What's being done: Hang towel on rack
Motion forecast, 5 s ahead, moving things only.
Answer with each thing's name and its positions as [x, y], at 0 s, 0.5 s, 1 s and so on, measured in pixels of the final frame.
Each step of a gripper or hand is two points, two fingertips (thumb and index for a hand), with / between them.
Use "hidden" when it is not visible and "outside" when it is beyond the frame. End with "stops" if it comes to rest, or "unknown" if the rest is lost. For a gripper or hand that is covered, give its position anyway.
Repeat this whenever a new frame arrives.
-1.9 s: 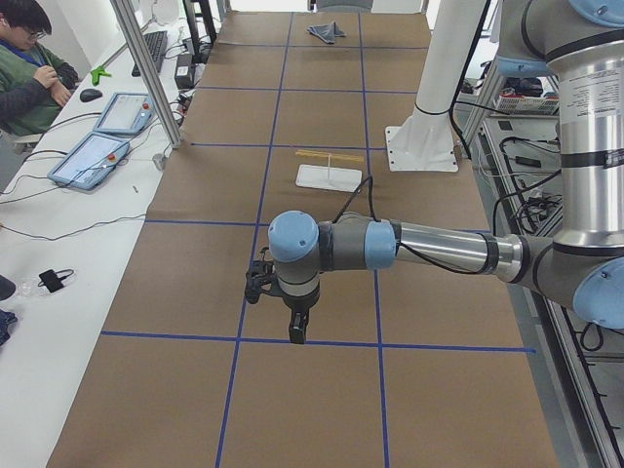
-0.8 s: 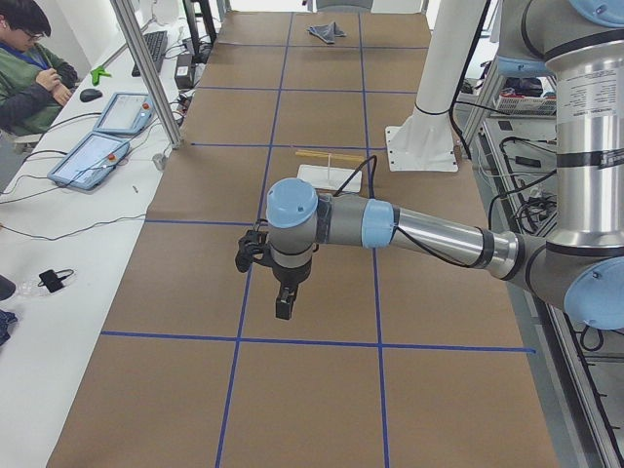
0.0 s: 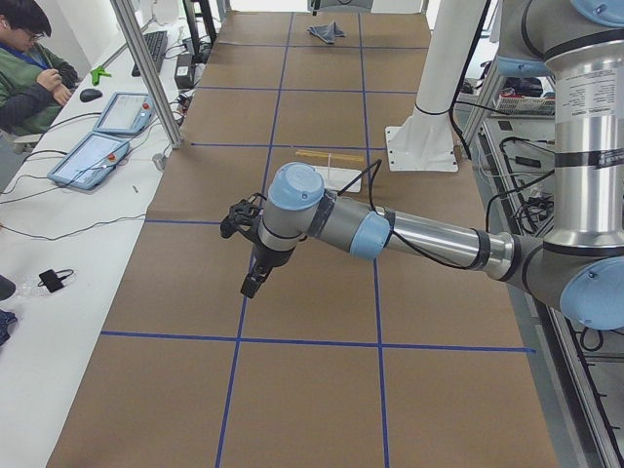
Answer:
gray towel: [326, 32] [326, 32] [326, 32] [326, 32] [326, 32] [325, 32] [321, 33] [309, 33] [291, 32] [274, 31] [265, 44]
hand on the left: [54, 71]/[59, 75] [54, 71]/[59, 75] [54, 70]/[59, 75] [54, 71]/[59, 75] [55, 72]/[60, 76] [56, 72]/[61, 76] [56, 73]/[61, 77] [57, 74]/[63, 78] [59, 76]/[65, 80] [61, 77]/[67, 81] [64, 80]/[71, 84]
robot's left gripper: [250, 294]/[270, 265] [239, 298]/[262, 271] [239, 299]/[261, 271] [240, 300]/[262, 272] [240, 300]/[262, 272] [240, 300]/[262, 272] [240, 300]/[262, 272] [236, 301]/[257, 272] [230, 292]/[250, 263] [223, 263]/[243, 235] [225, 215]/[233, 185]
robot's right gripper: [315, 18]/[313, 9] [333, 21]/[332, 15] [338, 24]/[337, 18] [334, 25]/[333, 19] [336, 27]/[336, 22] [334, 28]/[334, 24] [327, 26]/[327, 26] [314, 21]/[314, 20] [288, 6]/[287, 6] [271, 9]/[271, 9] [267, 29]/[267, 29]

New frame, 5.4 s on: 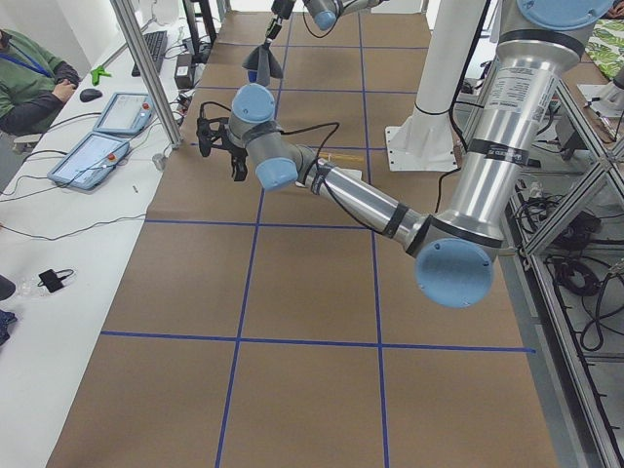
gray towel: [262, 63] [272, 82] [274, 88] [275, 93] [274, 93] [273, 93] [270, 98] [274, 107] [293, 124] [311, 140] [312, 148]
robot's left gripper: [235, 174]/[232, 144] [259, 128]/[249, 102] [264, 106]/[247, 84] [278, 99]/[260, 80] [279, 94]/[265, 79] [273, 87]/[272, 86] [271, 86]/[271, 85] [275, 90]/[275, 89] [298, 102]/[298, 102] [317, 128]/[317, 127] [317, 142]/[317, 141]
robot's right gripper: [265, 51]/[265, 51] [274, 64]/[273, 64] [277, 70]/[277, 70] [277, 70]/[277, 70] [277, 70]/[277, 70] [280, 74]/[280, 74] [286, 77]/[284, 77] [285, 75]/[284, 71] [276, 61]/[274, 53] [270, 52]/[267, 42] [271, 45]/[266, 35]

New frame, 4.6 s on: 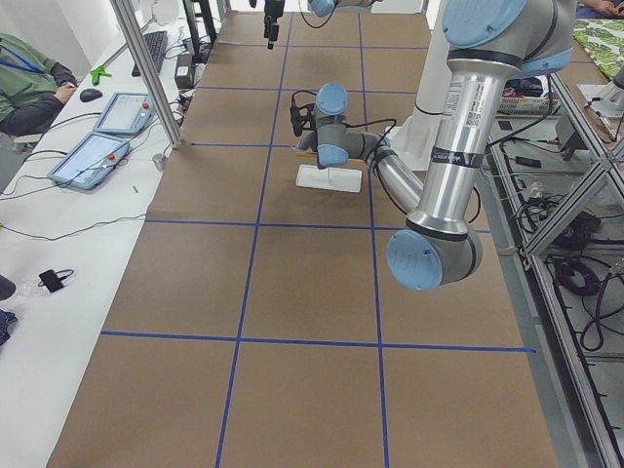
gray towel: [314, 142] [312, 149] [315, 152] [317, 154] stops
robot's left gripper: [318, 130]/[318, 130] [316, 143]/[316, 143] [314, 157]/[313, 144] [298, 171]/[299, 151] [274, 197]/[279, 173] [243, 244]/[258, 221] [217, 318]/[238, 289] [238, 369]/[257, 334] [248, 390]/[263, 351] [250, 365]/[262, 328] [264, 347]/[276, 312]
robot's right gripper: [270, 51]/[267, 41] [271, 45]/[266, 34] [271, 41]/[266, 31] [271, 37]/[268, 27] [277, 32]/[275, 21] [293, 25]/[290, 14] [304, 13]/[301, 2] [316, 11]/[314, 1] stops

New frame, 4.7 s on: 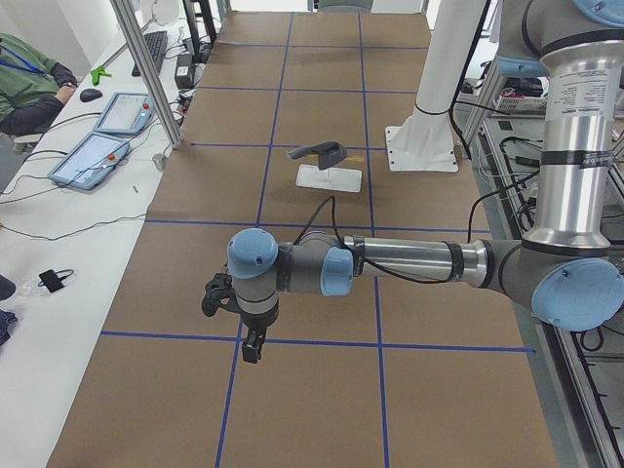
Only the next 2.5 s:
robot's left gripper: [256, 356]/[268, 321] [266, 341]/[279, 307] stops

